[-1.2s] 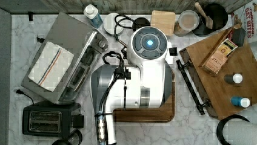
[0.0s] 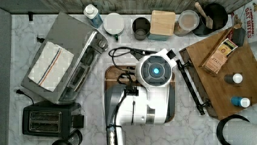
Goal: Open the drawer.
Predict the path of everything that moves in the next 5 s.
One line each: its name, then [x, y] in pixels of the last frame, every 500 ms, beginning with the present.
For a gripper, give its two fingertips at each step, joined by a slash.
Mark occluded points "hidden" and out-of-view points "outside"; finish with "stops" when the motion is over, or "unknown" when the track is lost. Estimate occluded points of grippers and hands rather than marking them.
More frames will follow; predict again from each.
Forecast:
wooden drawer with black handle: [195, 84] [195, 84] [195, 84] [195, 84] [195, 84] [195, 84] [195, 84] [195, 84] [195, 84] [193, 85] [189, 87]
gripper: [157, 75]/[137, 73] [181, 76]/[161, 78] [196, 78]/[176, 83] [195, 76]/[177, 83] [200, 83]/[183, 90] [206, 86]/[189, 90] [203, 85]/[186, 89] [199, 87]/[182, 92] [197, 89]/[182, 95] [193, 92]/[178, 98] [188, 94]/[173, 99]

